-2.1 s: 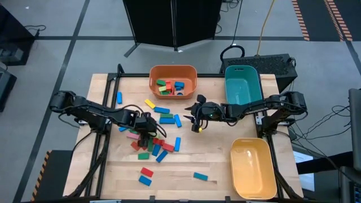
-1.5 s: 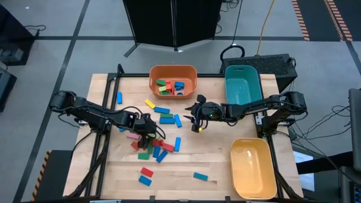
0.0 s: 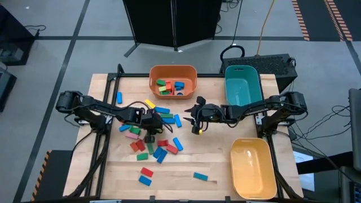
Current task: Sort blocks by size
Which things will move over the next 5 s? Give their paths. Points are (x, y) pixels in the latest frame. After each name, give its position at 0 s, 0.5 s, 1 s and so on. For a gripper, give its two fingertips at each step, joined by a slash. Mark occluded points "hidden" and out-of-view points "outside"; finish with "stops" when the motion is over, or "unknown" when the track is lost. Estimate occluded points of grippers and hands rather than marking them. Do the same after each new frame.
light green arch block: (156, 125) (160, 107) (164, 88) (164, 89) stops
robot's left gripper: (159, 127)/(159, 131) (164, 110)/(164, 114) (165, 87)/(166, 91) (165, 86)/(167, 89) (163, 81)/(167, 88) (158, 83)/(161, 91) (153, 96)/(156, 105) (147, 108)/(151, 116) (139, 125)/(146, 131) (140, 132)/(147, 136) (141, 133)/(148, 138)

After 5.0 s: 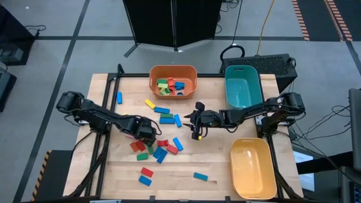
natural wood arch block: hidden hidden hidden hidden hidden (169, 78) (170, 78) (173, 78) (176, 80) stops
robot's left gripper: (141, 133)/(148, 138) (146, 133)/(148, 135) (151, 132)/(152, 133) (158, 120)/(159, 121) (160, 98)/(161, 99) (166, 83)/(167, 84) (169, 79)/(170, 79) (167, 77)/(170, 80) (161, 76)/(165, 81) (151, 87)/(154, 93) (142, 103)/(146, 108)
robot's right gripper: (183, 123)/(184, 118) (183, 124)/(184, 118) (183, 124)/(184, 118) (183, 124)/(184, 118) (183, 123)/(184, 117) (182, 122)/(183, 116) (182, 118)/(183, 112) (182, 115)/(183, 109) stops

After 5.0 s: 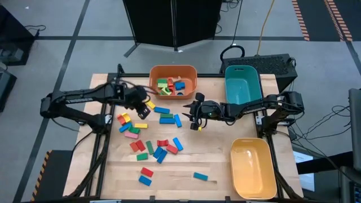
yellow arch block: (126, 118) hidden hidden hidden hidden hidden hidden (153, 93) (165, 82) hidden hidden
robot's left gripper: (142, 103)/(146, 108) (135, 118)/(140, 122) (129, 119)/(134, 124) (128, 118)/(132, 122) (129, 120)/(131, 122) (130, 119)/(131, 119) (143, 111)/(143, 111) (157, 95)/(157, 95) (166, 84)/(166, 85) (164, 81)/(165, 81) (163, 77)/(166, 81)

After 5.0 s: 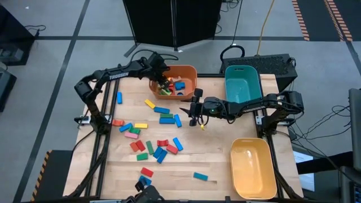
robot's left gripper: (163, 77)/(166, 81) (155, 78)/(159, 82) (143, 85)/(147, 90) (135, 96)/(140, 101) (129, 112)/(134, 115) (122, 118)/(127, 121) (121, 120)/(126, 123) (121, 120)/(126, 123) (119, 121)/(124, 124) (125, 123)/(126, 124) (134, 121)/(135, 122)

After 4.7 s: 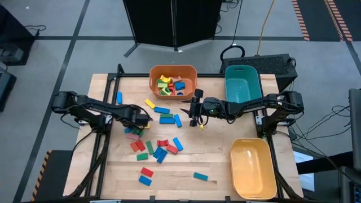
robot's left gripper: (129, 123)/(130, 124) (138, 120)/(139, 121) (148, 115)/(148, 116) (154, 104)/(154, 106) (163, 89)/(163, 91) (163, 86)/(164, 88) (164, 85)/(165, 86) (164, 83)/(165, 86) (162, 82)/(163, 86) (150, 91)/(152, 96) (148, 103)/(149, 109)

